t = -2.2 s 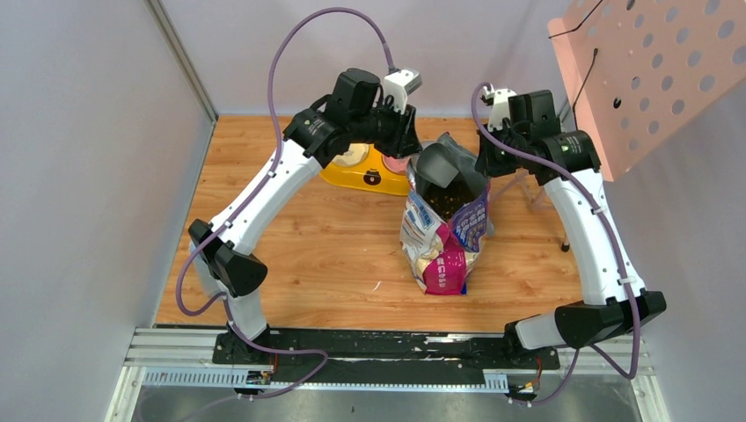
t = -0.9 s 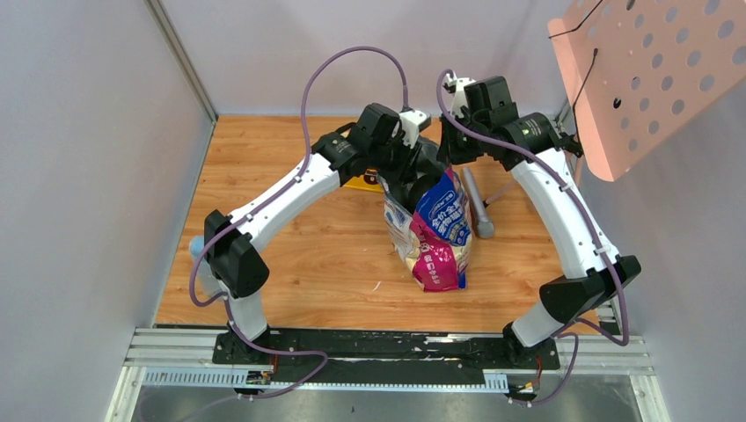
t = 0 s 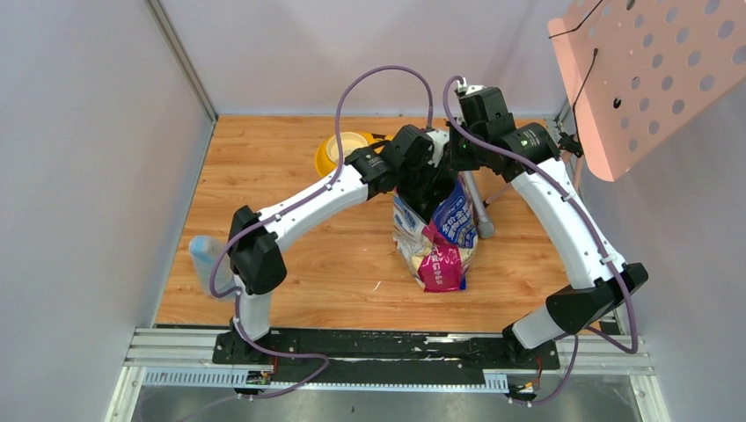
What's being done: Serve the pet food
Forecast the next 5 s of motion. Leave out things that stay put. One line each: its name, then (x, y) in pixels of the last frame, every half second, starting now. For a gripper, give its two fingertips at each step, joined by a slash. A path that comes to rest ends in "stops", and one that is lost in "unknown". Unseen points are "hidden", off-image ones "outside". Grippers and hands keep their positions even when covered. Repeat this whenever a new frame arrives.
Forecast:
grey metal scoop: hidden hidden (434, 200) (432, 189) (423, 173) (409, 165) (410, 168) (416, 171) (415, 173) (405, 169) (406, 161)
robot's left gripper: (427, 195)/(433, 199) (424, 197)/(428, 200) (423, 201)/(427, 203) (424, 188)/(427, 185) (399, 154)/(402, 152) (380, 149)/(383, 147) (390, 151)/(394, 151) (388, 149)/(391, 148) (385, 154)/(387, 150) (362, 160)/(363, 154) (384, 154)/(385, 149)
robot's right gripper: (447, 162)/(448, 162) (453, 163)/(453, 163) (447, 168)/(448, 167) (451, 162)/(451, 162) (458, 160)/(459, 160) (461, 159)/(462, 159) (463, 161)/(464, 161) stops

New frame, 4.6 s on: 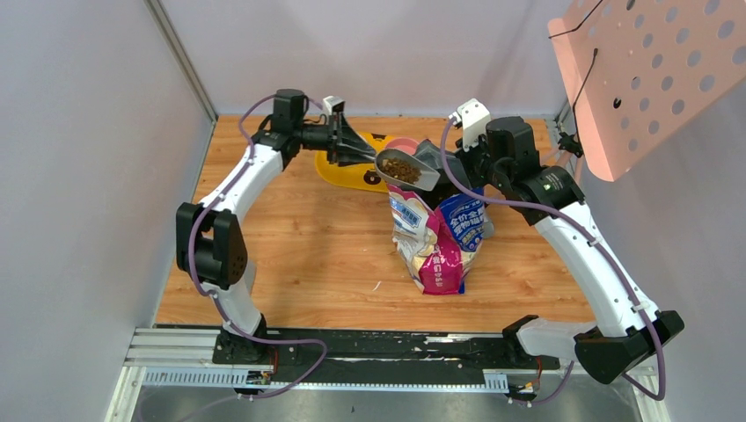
grey metal scoop: (403, 168) (403, 158) (343, 121) (323, 117) (316, 133) (314, 139) (322, 135) (326, 131) (331, 127) (335, 127) (339, 133)
robot's left gripper: (375, 159)/(376, 153) (375, 147)/(376, 142) (314, 113)/(314, 108) (295, 116)/(296, 111) (291, 131)/(293, 127) (291, 136)/(294, 133) (310, 128)/(314, 126) (319, 125)/(324, 125) (318, 119)/(324, 120) (328, 116)/(334, 117) (330, 122)/(335, 123)

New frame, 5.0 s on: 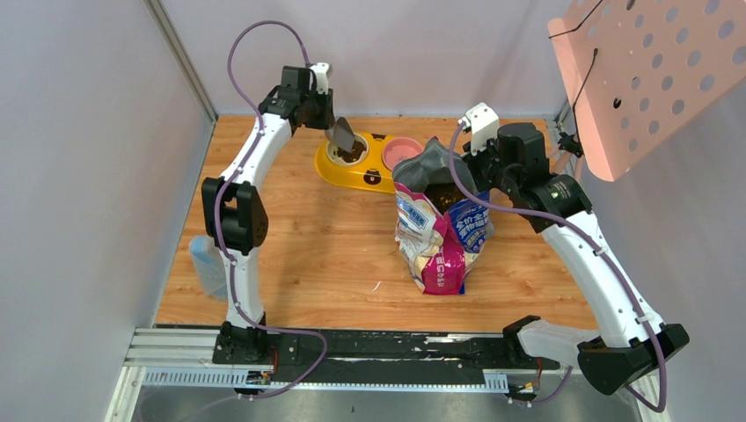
grey metal scoop: (339, 133) (334, 131) (346, 87) (395, 126) (419, 170) hidden hidden hidden hidden (439, 191) (435, 174)
robot's left gripper: (330, 122)/(336, 123) (325, 120)/(331, 121) (326, 77)/(332, 79) (370, 122)/(374, 125) (401, 153)/(405, 157) (418, 162)/(423, 166) (420, 178)/(425, 181) (426, 193)/(431, 197) (430, 199)/(434, 202) (428, 179)/(431, 180) (408, 156)/(411, 153)
robot's right gripper: (470, 166)/(471, 166) (470, 166)/(471, 166) (468, 164)/(468, 164) (457, 162)/(457, 162) (455, 163)/(455, 162) (453, 162)/(453, 161) (454, 161)/(455, 161) (457, 163)/(457, 163) (457, 163)/(457, 163) (462, 163)/(463, 162) (467, 162)/(467, 162)

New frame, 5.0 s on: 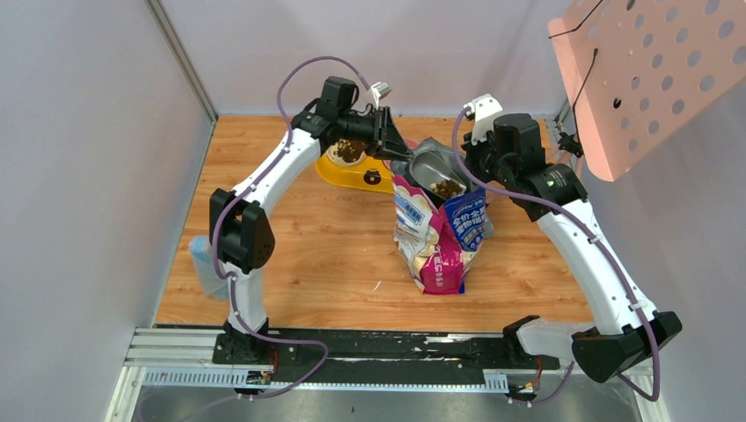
grey metal scoop: (435, 174) (427, 168) (420, 161) (415, 156) (424, 155) (417, 150) (390, 138) (358, 124) (357, 127) (381, 145) (390, 146)
robot's left gripper: (409, 157)/(412, 154) (395, 143)/(398, 140) (384, 148)/(386, 143) (383, 143)/(384, 138) (385, 138)/(386, 133) (388, 138)/(388, 133) (334, 106)/(335, 101) (321, 115)/(322, 111) (325, 124)/(326, 120) (359, 137)/(363, 134) (376, 136)/(380, 135)

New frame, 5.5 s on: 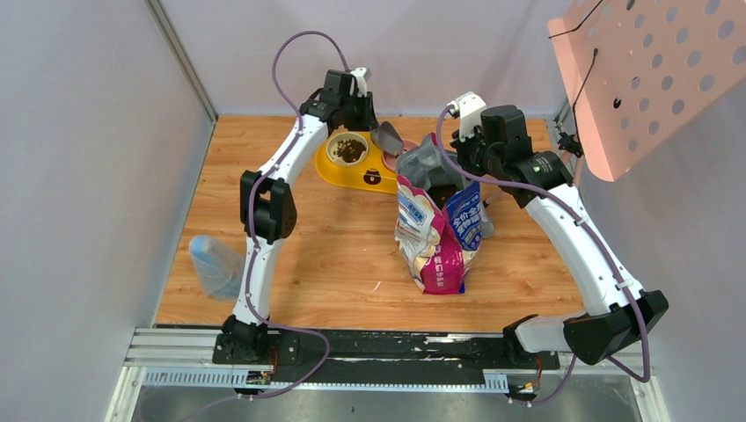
grey metal scoop: (387, 138) (376, 119) (363, 97) (408, 128) (424, 169) (435, 188) hidden hidden hidden hidden (436, 196)
robot's left gripper: (371, 126)/(376, 126) (362, 115)/(367, 116) (337, 98)/(343, 100) (385, 119)/(389, 124) (405, 158)/(408, 164) (424, 174)/(429, 178) (429, 192)/(435, 196) (430, 197)/(434, 201) (425, 197)/(429, 201) (424, 199)/(427, 202) (427, 188)/(430, 191)

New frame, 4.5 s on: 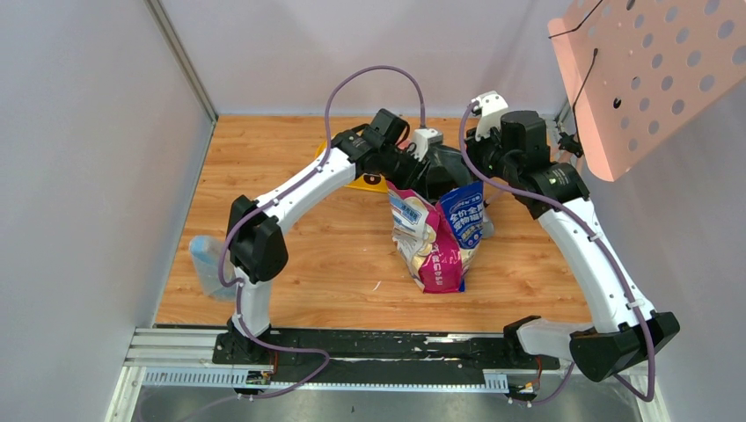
grey metal scoop: hidden (436, 196) (429, 183) (422, 160) (418, 162) (418, 159) (398, 147) (336, 116) (322, 123) (319, 124) (328, 124)
robot's left gripper: (424, 199)/(427, 202) (427, 188)/(430, 191) (414, 168)/(417, 169) (395, 142)/(398, 141) (386, 149)/(388, 145) (393, 148)/(394, 144) (366, 129)/(366, 125) (307, 113)/(308, 109) (295, 116)/(298, 113) (299, 123)/(303, 121) (317, 116)/(321, 116)

